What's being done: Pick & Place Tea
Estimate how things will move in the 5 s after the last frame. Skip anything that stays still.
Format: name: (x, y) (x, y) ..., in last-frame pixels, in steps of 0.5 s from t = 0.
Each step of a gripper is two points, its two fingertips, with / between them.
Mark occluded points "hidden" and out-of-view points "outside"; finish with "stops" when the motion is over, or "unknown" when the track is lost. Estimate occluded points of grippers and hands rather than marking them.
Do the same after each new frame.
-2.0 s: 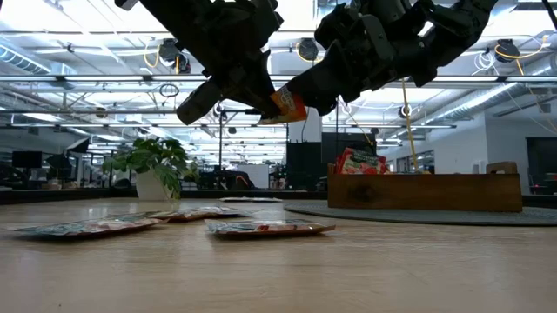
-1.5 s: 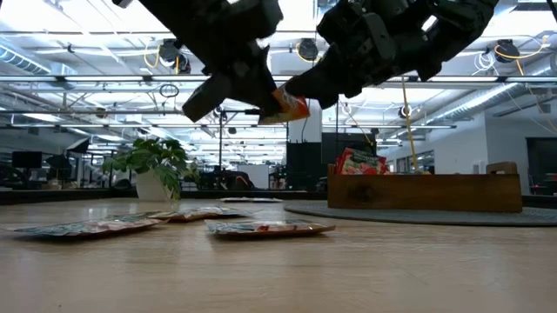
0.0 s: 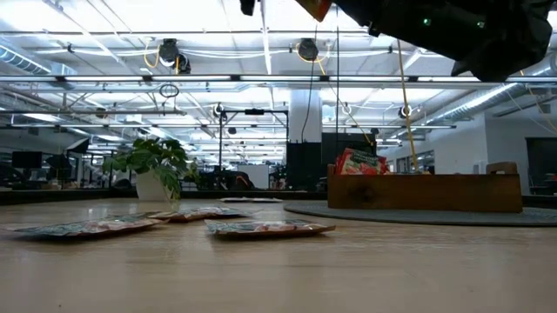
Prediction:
yellow tea packet: (313, 2) hidden hidden hidden hidden hidden (298, 9) stops
robot's right gripper: outside outside outside outside outside outside (321, 20)/(324, 20) outside/(304, 4) outside outside outside

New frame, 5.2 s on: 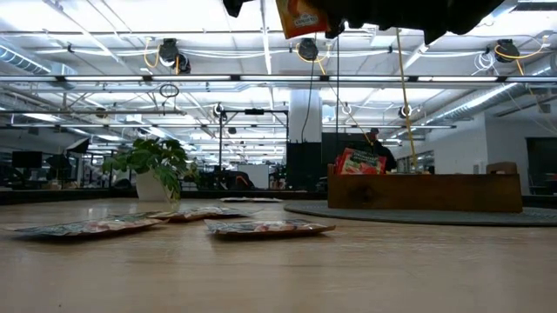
yellow tea packet: (301, 10) (299, 23) (335, 55) (379, 110) (400, 131) (413, 150) (411, 162) (411, 169) (411, 168) (411, 168) (409, 184)
robot's right gripper: outside outside (325, 42)/(325, 42) (370, 99)/(370, 99) (390, 121)/(390, 121) (402, 146)/(402, 146) (403, 154)/(403, 155) (396, 136)/(399, 141) (386, 130)/(386, 130) (424, 150)/(424, 150) (428, 181)/(428, 181)

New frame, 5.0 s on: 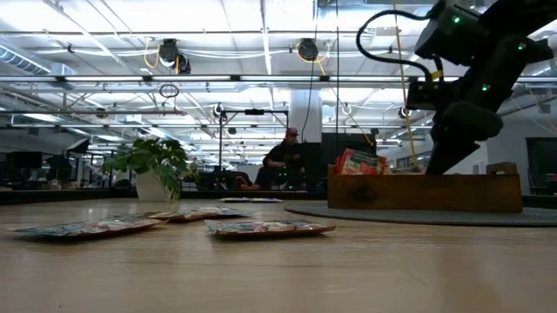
yellow tea packet: hidden hidden hidden hidden hidden hidden hidden hidden hidden (33, 89) (150, 76)
robot's left gripper: outside outside outside outside (206, 4)/outside outside outside outside outside outside (180, 85)/(181, 86)
robot's right gripper: (428, 181)/(428, 181) (412, 151)/(412, 151) (374, 76)/(374, 76) (394, 68)/(394, 68) (394, 69)/(394, 69) (394, 63)/(394, 63) (394, 65)/(394, 65) (392, 64)/(392, 64) (392, 68)/(392, 68) (392, 68)/(392, 68) (393, 61)/(393, 61)

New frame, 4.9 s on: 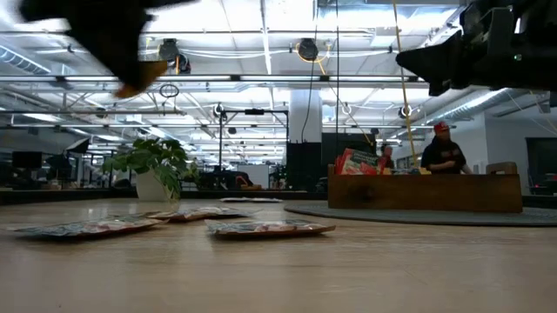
yellow tea packet: (139, 77) (193, 71) (247, 64) (300, 57) (304, 58) (308, 59) (310, 58) (348, 76) (383, 103) (410, 145) (419, 162)
robot's left gripper: (134, 91)/(136, 91) (277, 66)/(278, 66) (297, 71)/(297, 72) (291, 72)/(291, 72) (302, 67)/(303, 68) (306, 67)/(307, 68) (297, 60)/(312, 69) (266, 25)/(293, 32) (208, 34)/(235, 30) (202, 45)/(229, 41) (203, 45)/(229, 41)
robot's right gripper: (394, 57)/(394, 57) (367, 83)/(367, 83) (334, 42)/(334, 53) (318, 39)/(317, 57) (316, 40)/(315, 55) (315, 50)/(315, 51) (316, 51)/(316, 51) (338, 54)/(338, 54) (399, 90)/(399, 90) (419, 134)/(419, 134) (410, 154)/(409, 154)

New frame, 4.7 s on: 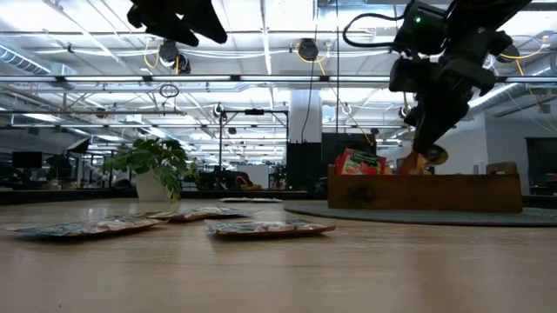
yellow tea packet: (421, 162) (417, 162) (416, 162) (414, 168) (412, 177) stops
robot's left gripper: (203, 45)/(229, 41) (203, 45)/(229, 41) (203, 45)/(229, 41) (204, 46)/(230, 41) (203, 46)/(230, 41) (204, 46)/(230, 41) (204, 46)/(230, 41) (203, 47)/(231, 40) (209, 49)/(235, 38) (222, 65)/(221, 26) (129, 142)/(137, 99)
robot's right gripper: (413, 151)/(413, 151) (408, 151)/(407, 151) (409, 148)/(408, 149) (411, 148)/(408, 150) (399, 142)/(398, 142) (407, 166)/(407, 166) (411, 169)/(411, 169) (395, 110)/(395, 110) (403, 101)/(403, 101) (407, 94)/(407, 94) (415, 72)/(415, 72)

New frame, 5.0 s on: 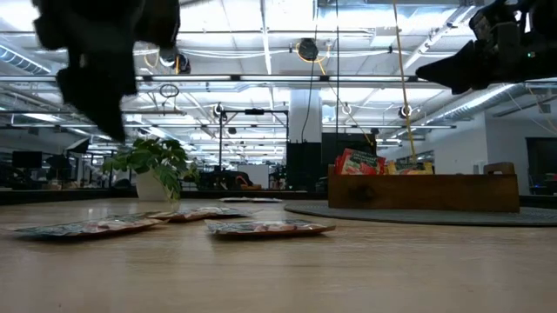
orange tea packet: (91, 228) (98, 228) (103, 228) (108, 228) (116, 229) (119, 228) (123, 228) (116, 221) (108, 214) (109, 214) (118, 213)
yellow and green tea packet: (146, 216) (146, 216) (146, 216) (146, 216) (148, 215) (154, 215) (159, 214) (169, 212) (178, 210) stops
robot's left gripper: (129, 142)/(137, 99) (59, 238)/(106, 215) (84, 258)/(133, 241) (103, 254)/(123, 249) (131, 248)/(138, 250) (142, 112)/(141, 112) (87, 232)/(87, 232) (114, 220)/(113, 220) (100, 181)/(103, 183) (92, 209)/(110, 219) (96, 232)/(108, 239)

